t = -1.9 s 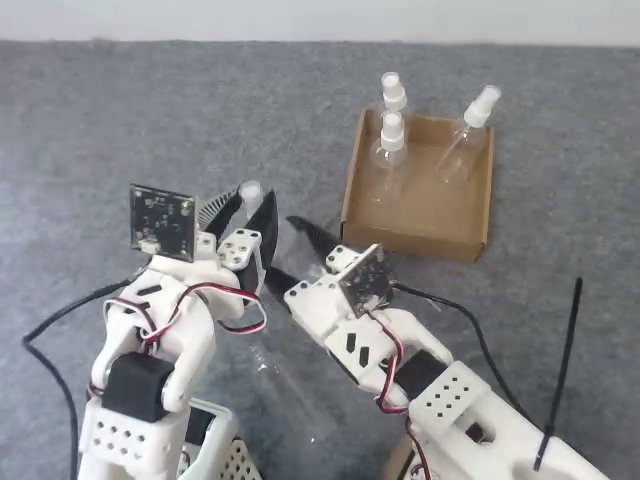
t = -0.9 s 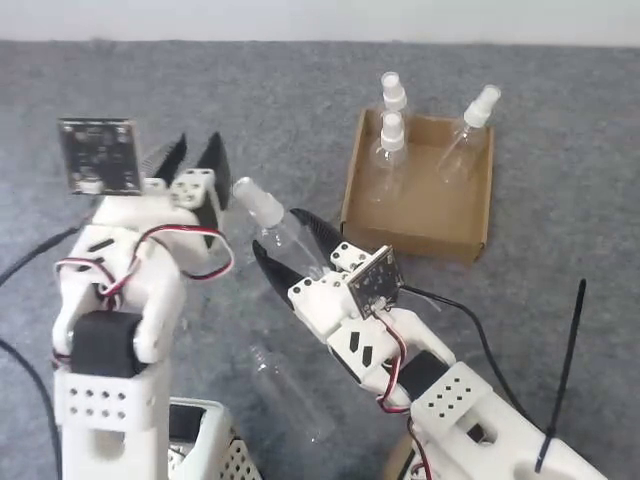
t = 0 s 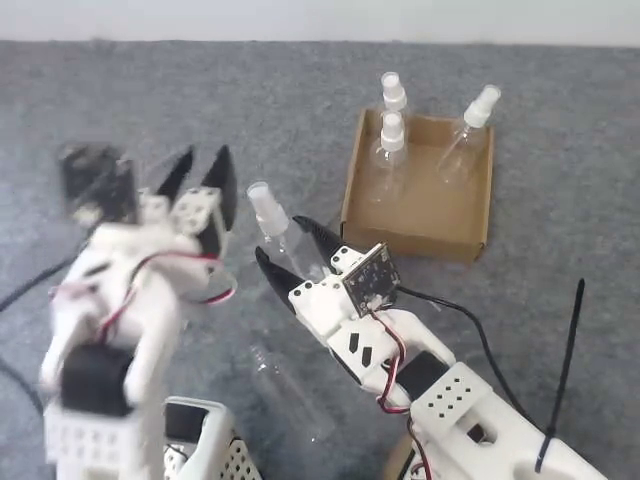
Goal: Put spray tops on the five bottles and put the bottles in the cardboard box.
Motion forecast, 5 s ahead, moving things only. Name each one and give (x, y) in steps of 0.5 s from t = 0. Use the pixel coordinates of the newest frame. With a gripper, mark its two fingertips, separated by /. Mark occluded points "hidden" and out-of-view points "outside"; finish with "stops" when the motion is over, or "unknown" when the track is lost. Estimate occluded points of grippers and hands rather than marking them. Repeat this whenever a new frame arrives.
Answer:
clear plastic bottle: (298, 256) (326, 190) (293, 168) (308, 187) (314, 196) (436, 170) (461, 163) (462, 170) (465, 183) (462, 189) (461, 188)
white spray top: (268, 208) (306, 130) (270, 106) (290, 127) (300, 138) (433, 106) (472, 108) (473, 119) (479, 136) (475, 143) (473, 143)
left gripper: (192, 146)/(226, 145) (212, 210)/(272, 219) (239, 218)/(306, 244) (240, 215)/(308, 243) (241, 214)/(309, 242) (242, 217)/(313, 239) (243, 220)/(301, 236) (244, 223)/(301, 238) stops
right gripper: (257, 247)/(293, 217) (290, 176)/(336, 150) (255, 157)/(305, 136) (272, 174)/(320, 149) (278, 181)/(326, 154) (404, 146)/(460, 136) (435, 131)/(494, 131) (439, 141)/(492, 142) (446, 155)/(495, 156) (444, 161)/(490, 162) (443, 158)/(488, 159)

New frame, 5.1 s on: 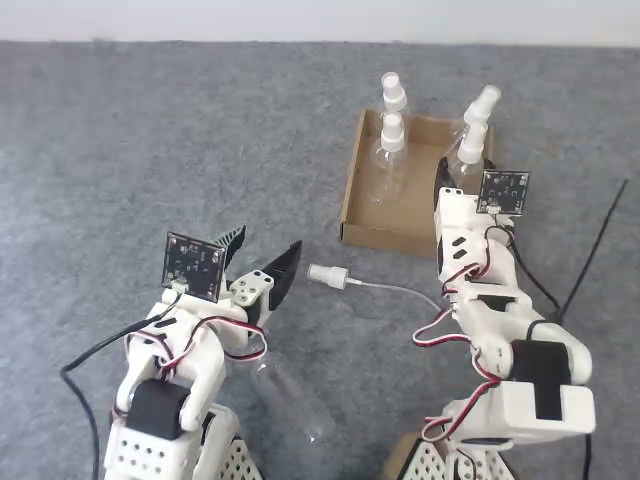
white spray top: (473, 143) (473, 143) (473, 143) (479, 145) (490, 147) (480, 150) stops
left gripper: (245, 225)/(302, 240) (245, 225)/(302, 240) (245, 225)/(302, 240) (245, 225)/(302, 240) (245, 225)/(302, 240) (245, 225)/(302, 240) (245, 225)/(302, 240) (200, 222)/(259, 224) (58, 190)/(111, 189) (5, 200)/(46, 178) (3, 201)/(44, 177)
right gripper: (443, 157)/(488, 159) (443, 157)/(488, 159) (443, 157)/(488, 159) (447, 157)/(495, 159) (455, 156)/(506, 160) (463, 137)/(515, 142) (481, 113)/(542, 116) (358, 210)/(412, 190) (252, 384)/(285, 345) (266, 408)/(298, 372) (275, 388)/(304, 361)

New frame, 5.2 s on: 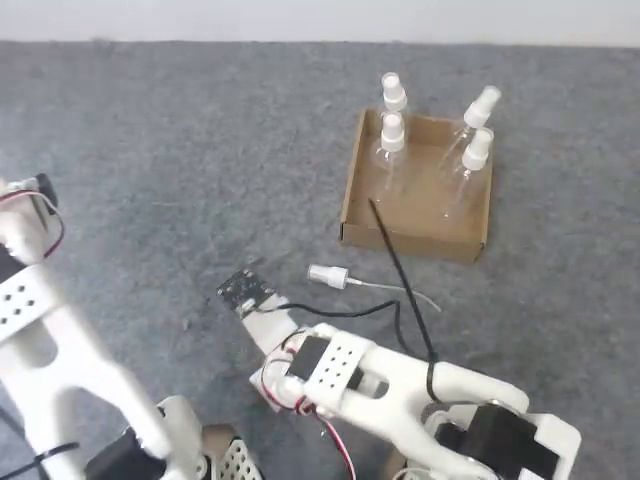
white spray top with tube: (348, 280) (348, 280) (348, 280) (348, 280) (348, 280) (348, 280) (348, 280) (340, 270) (328, 269) stops
left gripper: (3, 202)/(44, 177) (67, 208)/(120, 198) (190, 247)/(242, 255) (284, 280)/(328, 301) (291, 277)/(334, 296) (300, 266)/(344, 280) (314, 268)/(350, 283) (308, 267)/(337, 281) (253, 256)/(282, 265) (266, 264)/(295, 274) (290, 273)/(321, 284)
right gripper: (278, 376)/(308, 350) (331, 327)/(363, 301) (449, 291)/(486, 272) (540, 295)/(582, 283) (556, 303)/(599, 294) stops

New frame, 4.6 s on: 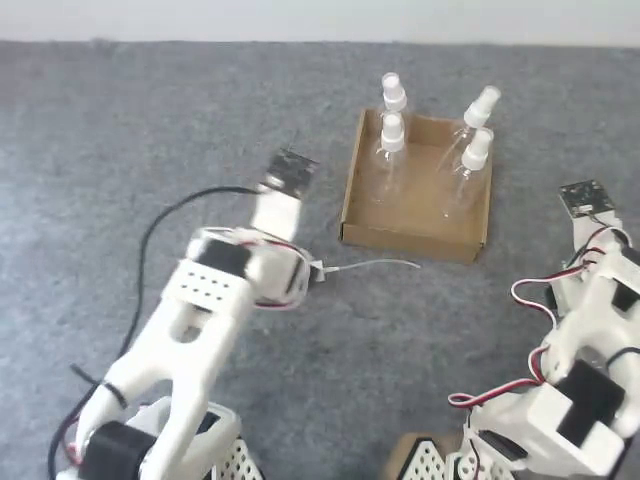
white spray top with tube: (326, 270) (326, 269) (325, 269) (325, 269) (326, 274) (329, 315) (327, 320) (325, 321) (322, 319) (285, 332) (254, 338)
left gripper: (272, 267)/(302, 277) (294, 275)/(326, 286) (242, 272)/(273, 280) (256, 264)/(294, 262) (274, 274)/(304, 268) (285, 285)/(316, 288) (283, 294)/(314, 297) (287, 302)/(317, 305) (295, 309)/(324, 311) (267, 315)/(297, 319) (244, 315)/(271, 318)

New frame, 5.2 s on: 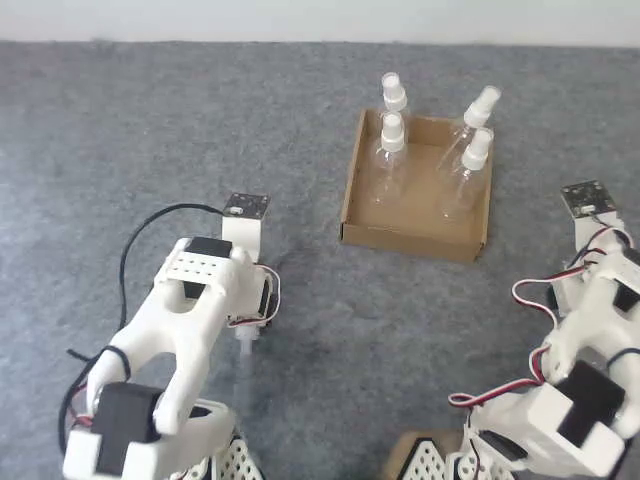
white spray top with tube: (246, 338) (252, 293) (258, 282) (260, 284) (258, 288) (255, 284) (248, 279) (238, 286) (230, 290) (223, 294) (223, 294)
left gripper: (238, 313)/(263, 316) (248, 270)/(274, 276) (255, 260)/(280, 266) (257, 262)/(283, 268) (256, 266)/(282, 272) (253, 262)/(279, 268) (244, 254)/(270, 259) (234, 255)/(260, 260) (227, 257)/(252, 261) (219, 258)/(244, 261) (219, 258)/(244, 261)
right gripper: (552, 302)/(600, 295) (550, 304)/(599, 296) (549, 305)/(598, 297) (549, 305)/(598, 297) (549, 305)/(598, 297) (549, 305)/(599, 298) (550, 304)/(600, 298) (549, 304)/(598, 296) (547, 304)/(594, 292) (544, 304)/(590, 288) (544, 312)/(585, 293)

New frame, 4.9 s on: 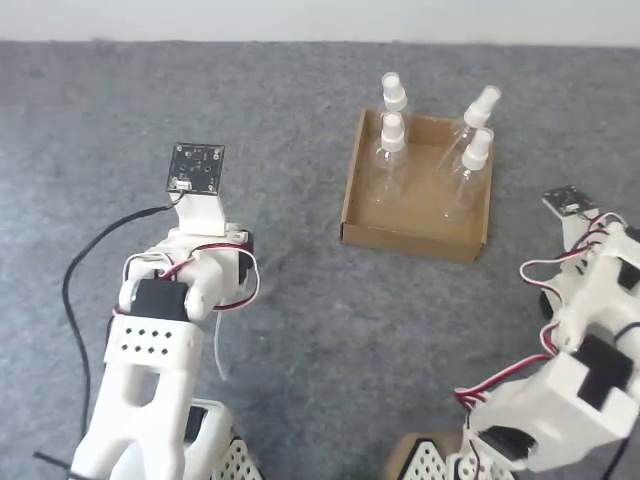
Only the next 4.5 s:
clear plastic bottle: hidden hidden hidden hidden hidden (285, 299) (286, 302) (296, 292) (304, 279) (307, 268)
white spray top with tube: (223, 294) (223, 294) (219, 272) (178, 189) (156, 166) (185, 165) (222, 179) (246, 197) (259, 209) (271, 216)
left gripper: (219, 258)/(244, 261) (219, 258)/(244, 261) (215, 232)/(242, 234) (161, 159)/(194, 154) (137, 133)/(170, 123) (167, 132)/(200, 124) (207, 150)/(237, 144) (231, 173)/(260, 169) (244, 190)/(274, 187) (257, 201)/(286, 200)
right gripper: (545, 311)/(586, 293) (540, 314)/(582, 294) (460, 245)/(502, 224) (289, 271)/(324, 240) (250, 302)/(280, 268) (246, 296)/(271, 263) (248, 299)/(273, 266) (256, 289)/(281, 253) (263, 276)/(288, 239) (267, 266)/(294, 231)

